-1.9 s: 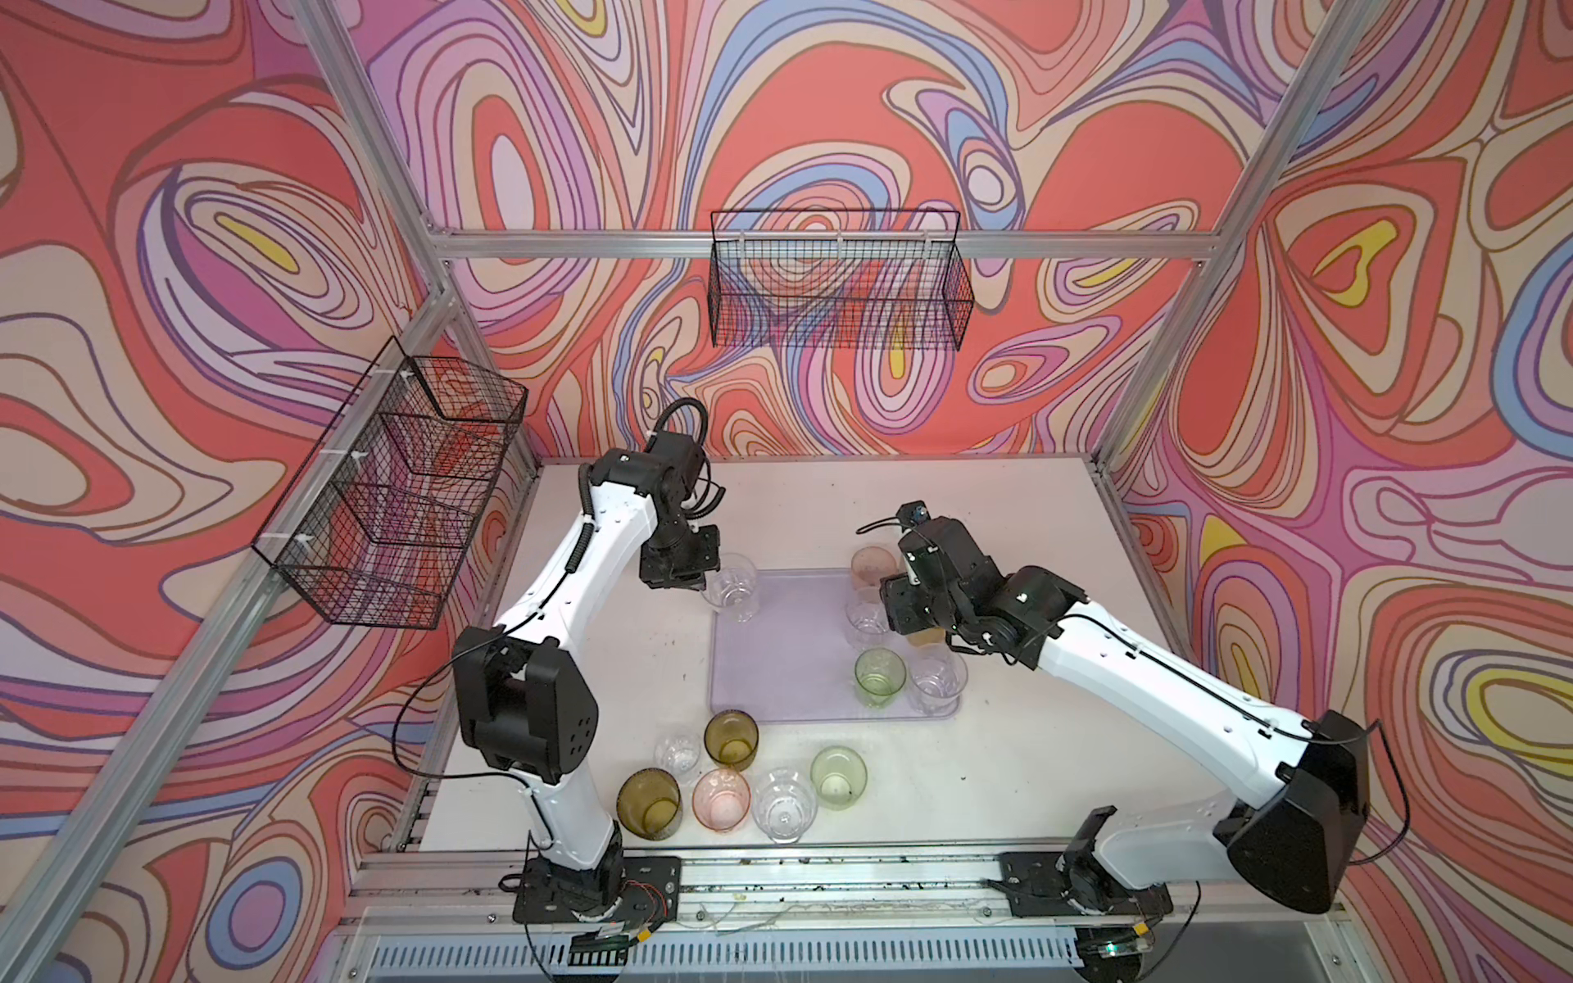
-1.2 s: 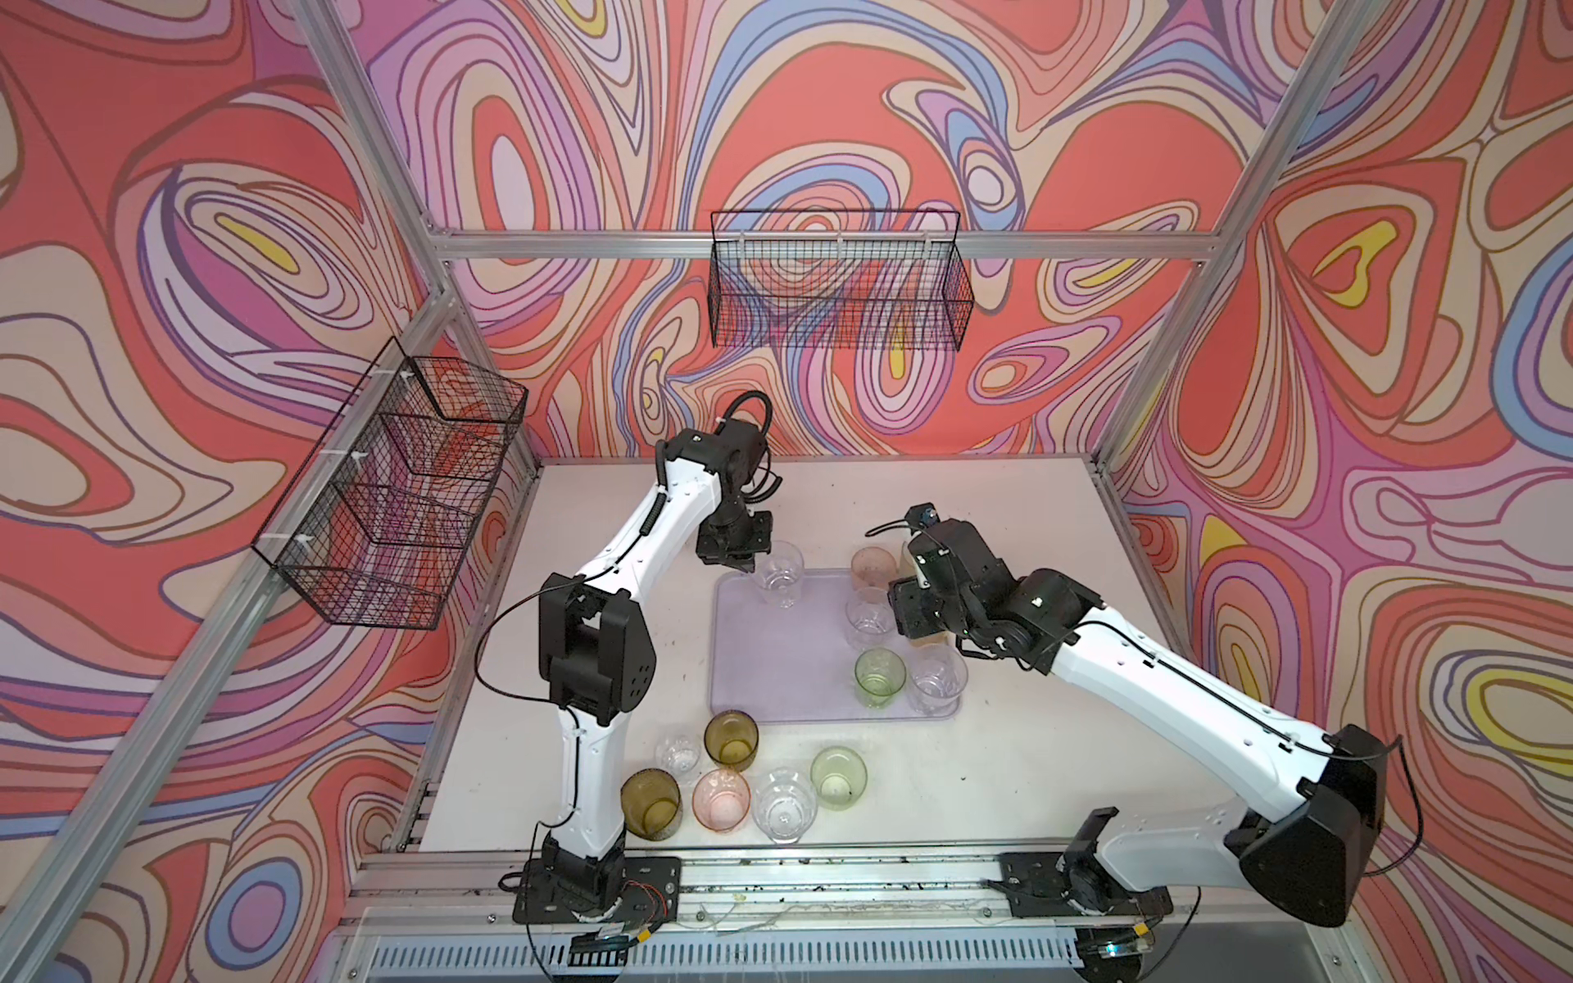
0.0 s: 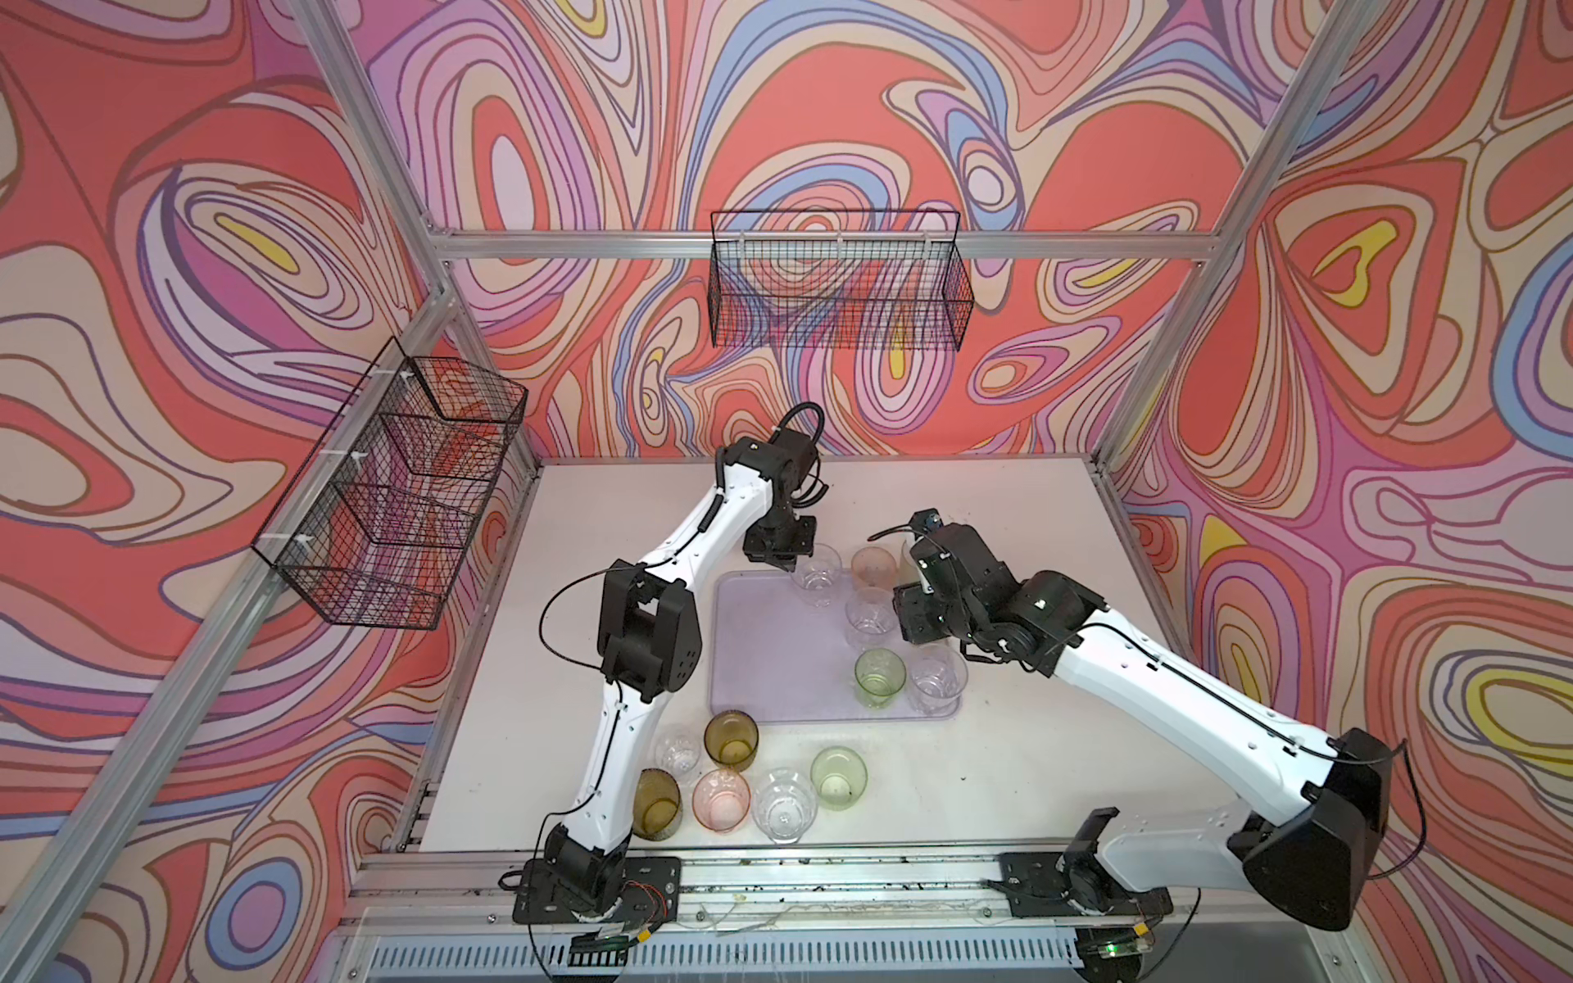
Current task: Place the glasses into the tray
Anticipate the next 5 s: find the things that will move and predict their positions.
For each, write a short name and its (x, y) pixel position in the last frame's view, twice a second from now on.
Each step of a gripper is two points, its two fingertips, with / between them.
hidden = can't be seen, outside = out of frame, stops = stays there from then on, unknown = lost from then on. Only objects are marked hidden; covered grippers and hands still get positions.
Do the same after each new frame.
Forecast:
robot's left gripper: (793, 568)/(794, 568) (796, 569)/(798, 569) (798, 571)/(800, 571) (801, 569)/(803, 569) (801, 568)/(806, 568) (798, 568)/(809, 567) (788, 549)/(805, 549) (759, 568)/(779, 570) (729, 601)/(750, 604) (702, 660)/(724, 663) (689, 711)/(711, 712)

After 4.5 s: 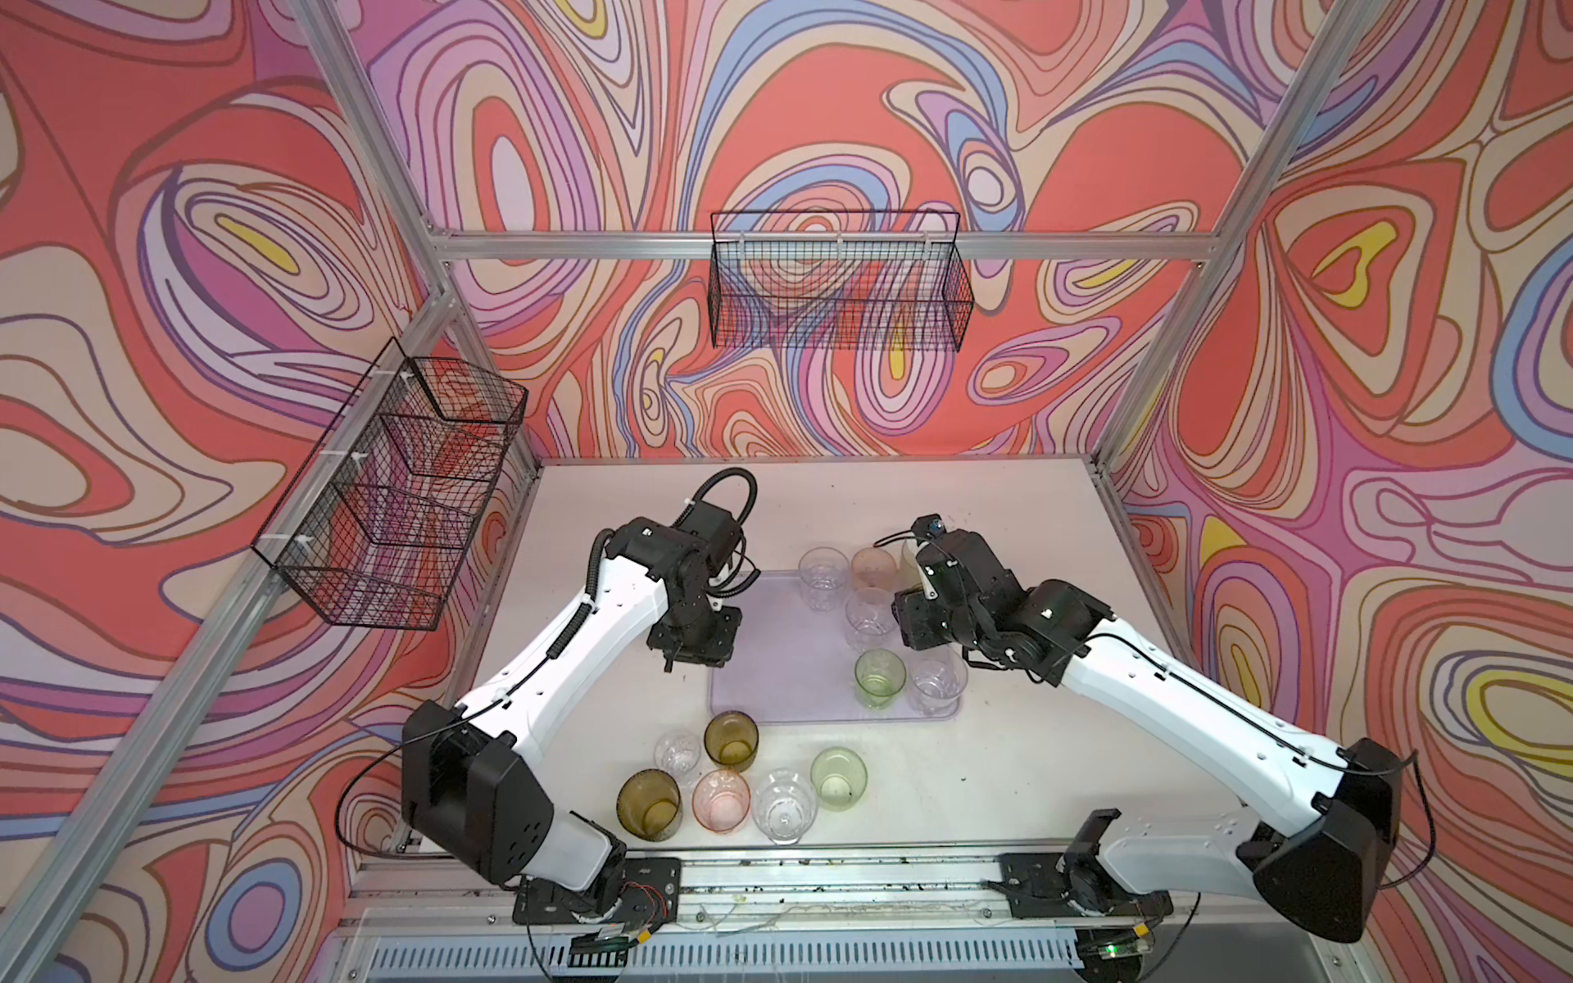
brown glass: (730, 740) (730, 740) (730, 740) (730, 740) (732, 736) (732, 733) (731, 728) (728, 710) (732, 684) (740, 663) (756, 648)
robot's left gripper: (702, 659)/(724, 662) (689, 711)/(711, 712) (697, 722)/(716, 722) (704, 723)/(718, 723) (705, 728)/(715, 727) (706, 727)/(713, 727) (706, 727)/(709, 727) (703, 707)/(705, 707) (705, 682)/(708, 682) (714, 658)/(717, 658) (729, 643)/(731, 643)

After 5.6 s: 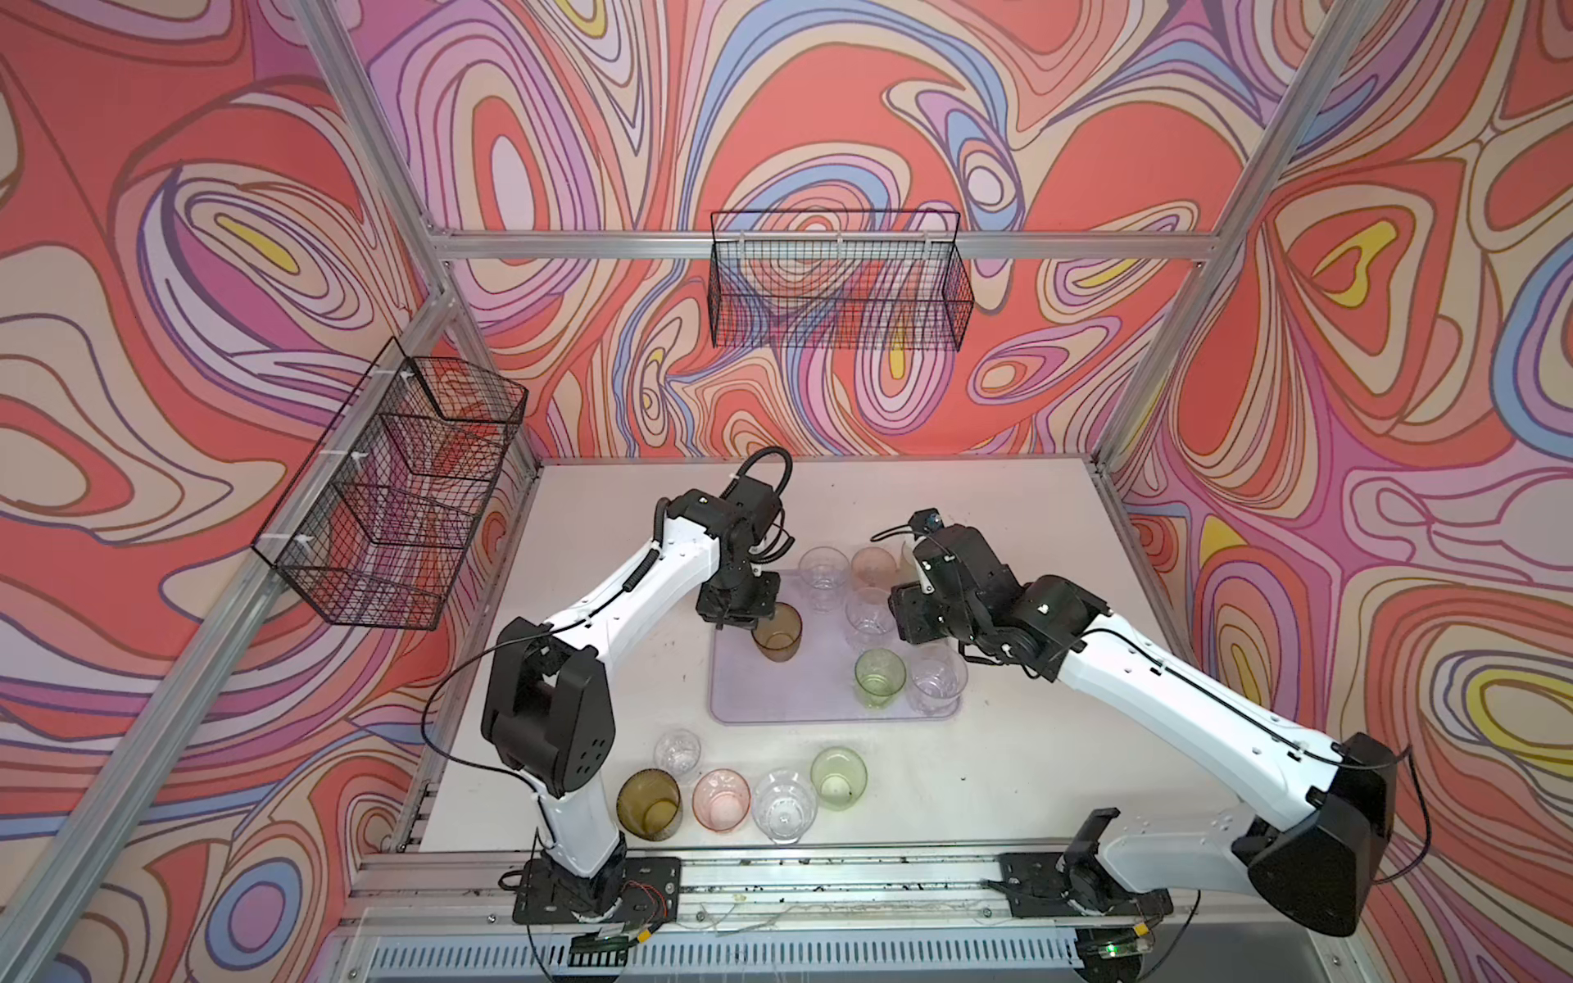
brown glass: (777, 632) (796, 626) (808, 625) (815, 627) stops
robot's left gripper: (754, 626)/(756, 626) (775, 618)/(777, 619) (790, 614)/(792, 614) (796, 617)/(798, 617) (796, 620)/(798, 620) (797, 620)/(799, 620) (799, 618)/(802, 619) (798, 619)/(804, 620) (796, 618)/(807, 620) (793, 612)/(810, 614) (789, 593)/(809, 596)

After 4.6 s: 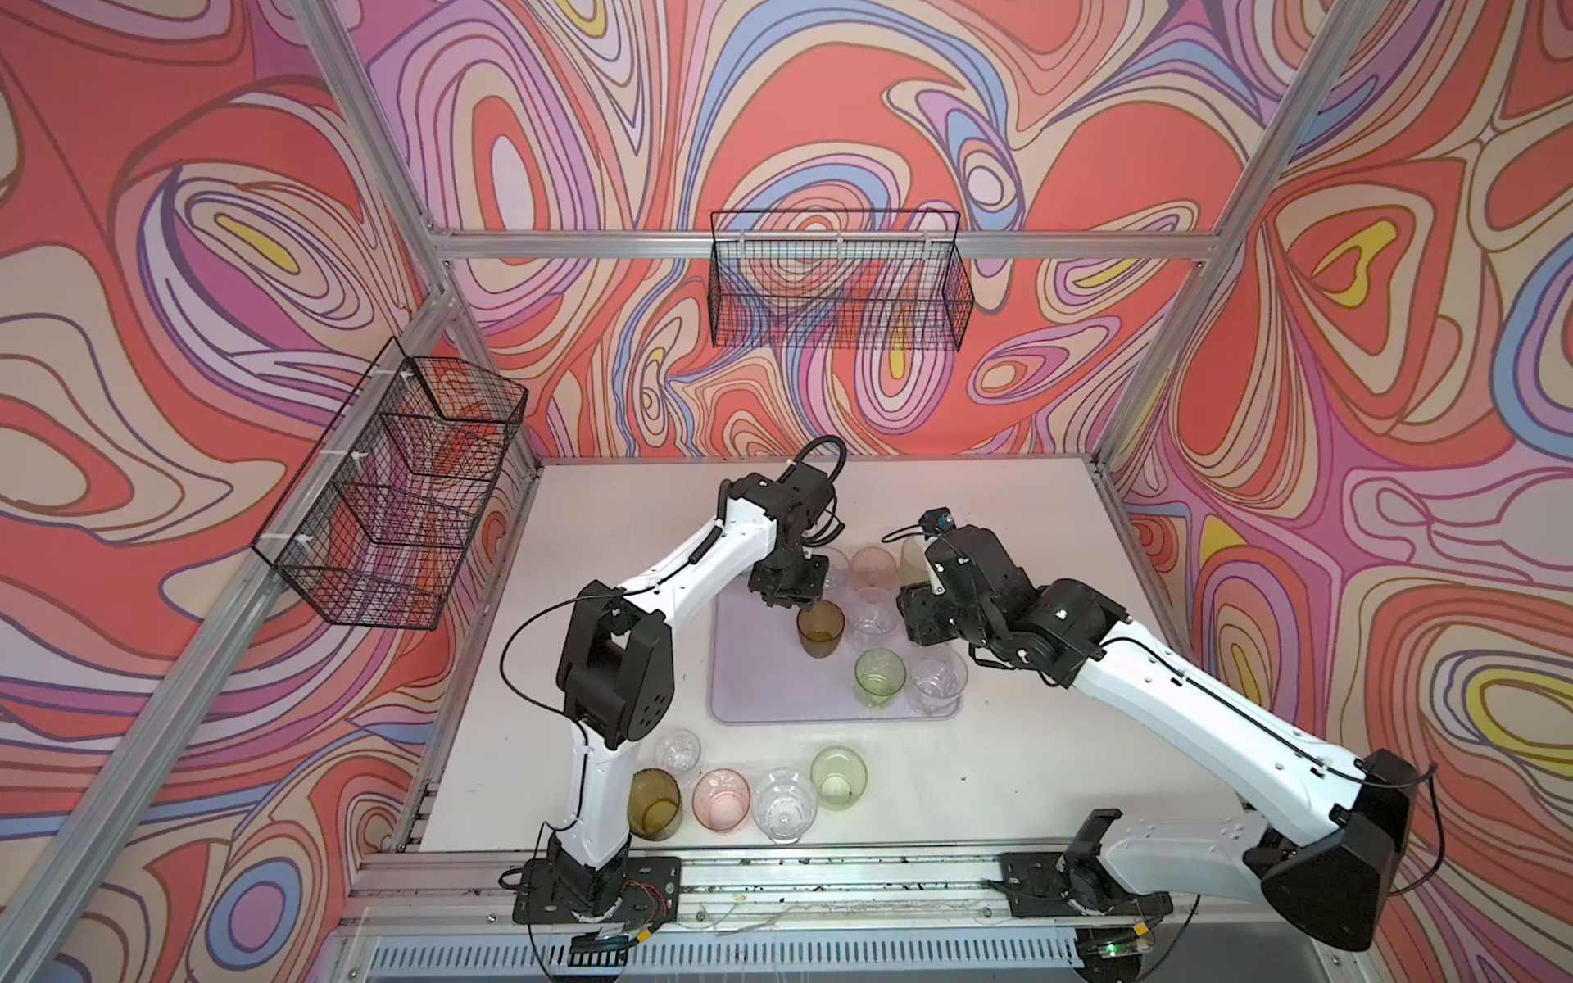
robot's left gripper: (794, 606)/(812, 608) (785, 592)/(806, 595) (770, 598)/(791, 602) (749, 616)/(771, 622) (740, 631)/(762, 639) (743, 661)/(765, 672) (775, 686)/(795, 702) (805, 712)/(824, 731) (817, 733)/(833, 751) (816, 747)/(830, 763) (818, 752)/(828, 764)
robot's right gripper: (899, 602)/(937, 593) (897, 601)/(935, 593) (896, 601)/(934, 592) (896, 601)/(934, 592) (894, 600)/(933, 590) (896, 596)/(936, 588) (908, 592)/(947, 587) (928, 580)/(966, 580) (949, 577)/(988, 582) stops

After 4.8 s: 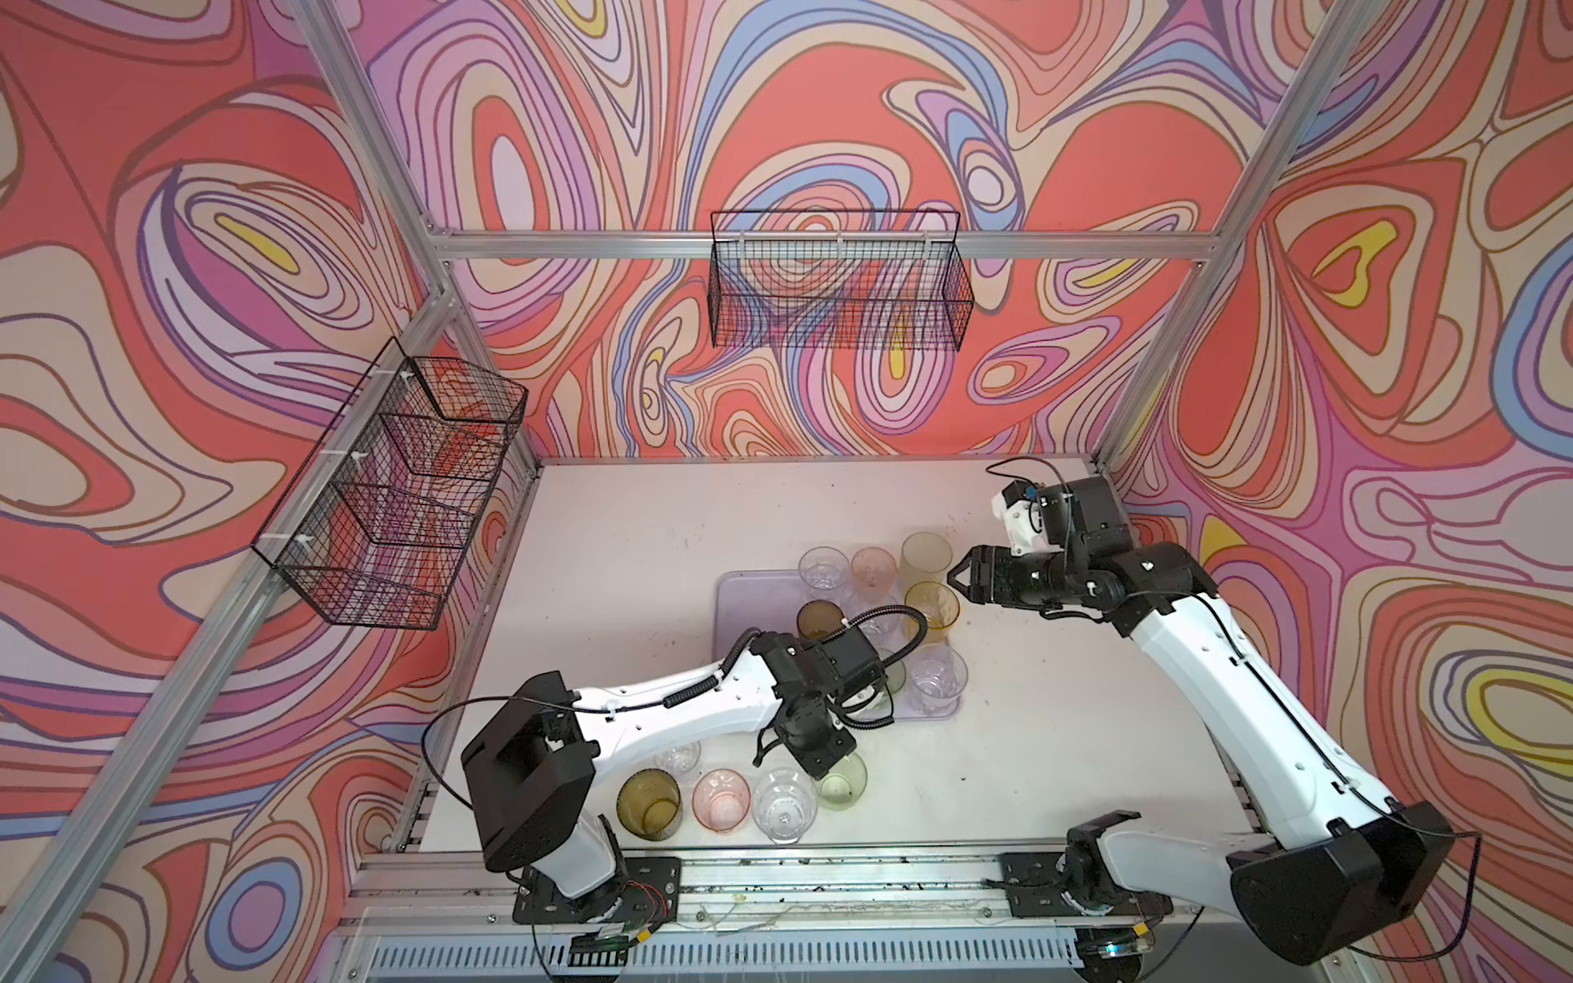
pale green glass: (838, 777) (838, 775) (837, 765) (835, 743) (830, 719) (825, 699) (823, 691) stops
robot's left gripper: (817, 749)/(829, 764) (819, 754)/(826, 763) (826, 748)/(830, 752) (823, 732)/(826, 734) (807, 698)/(809, 699) (797, 684)/(799, 685) stops

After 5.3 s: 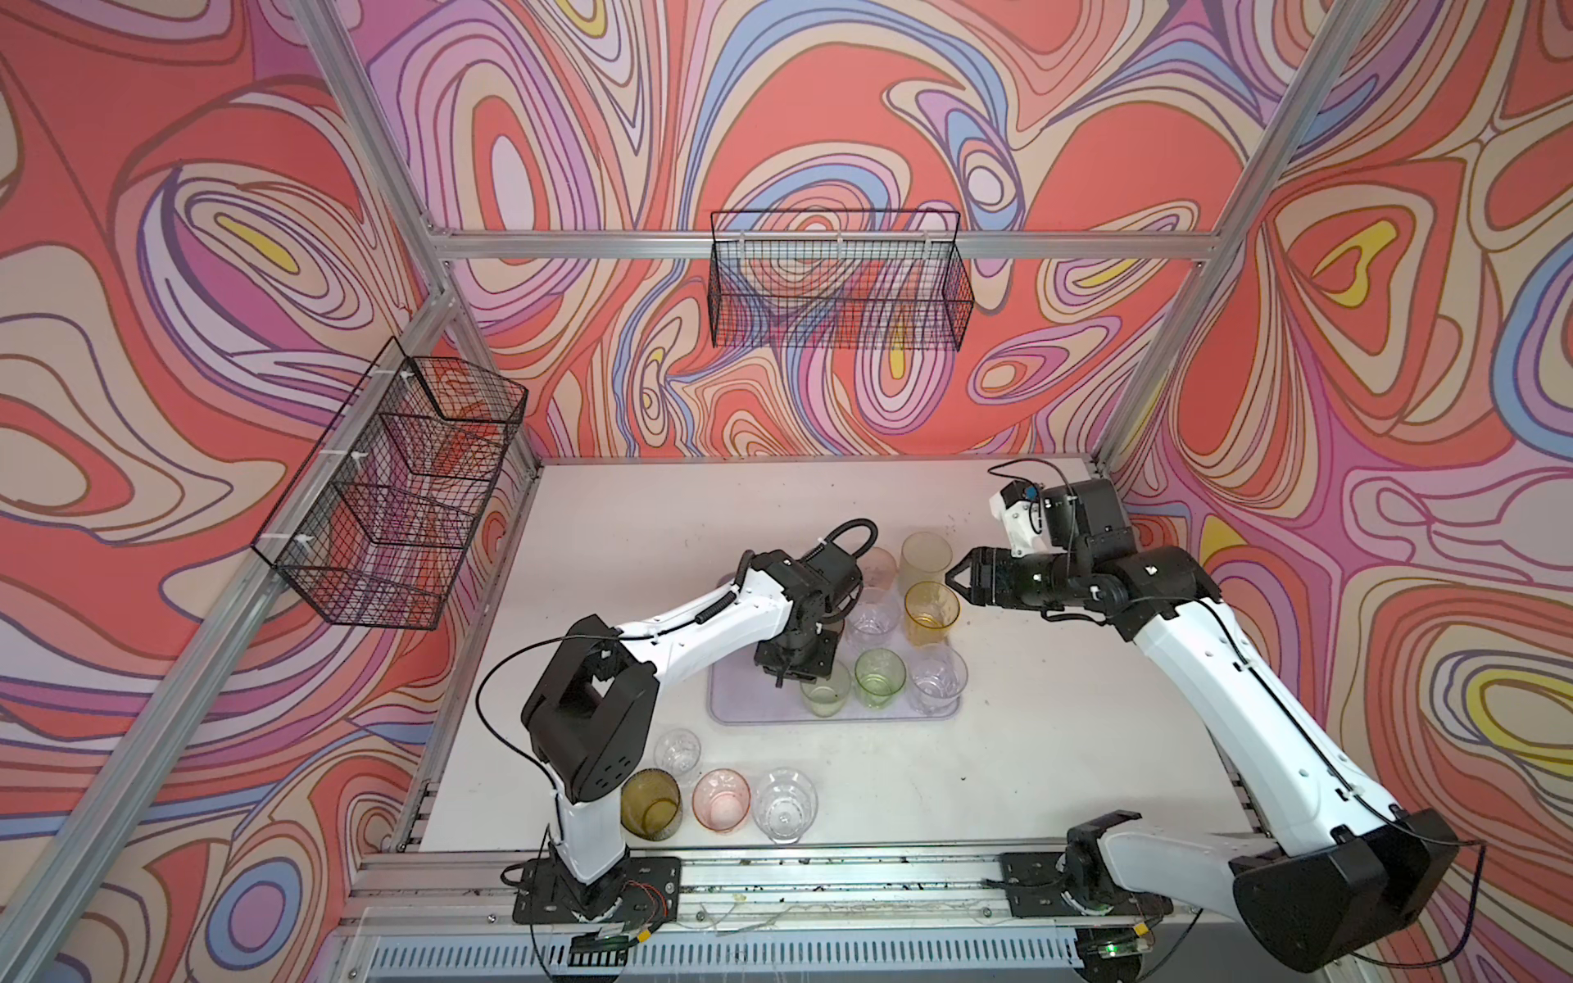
robot's left gripper: (796, 675)/(808, 678) (791, 661)/(814, 666) (782, 641)/(811, 647) (771, 633)/(801, 637) (736, 638)/(766, 634) (693, 678)/(723, 666) (672, 725)/(697, 710) (686, 740)/(706, 727) (690, 749)/(703, 741) stops

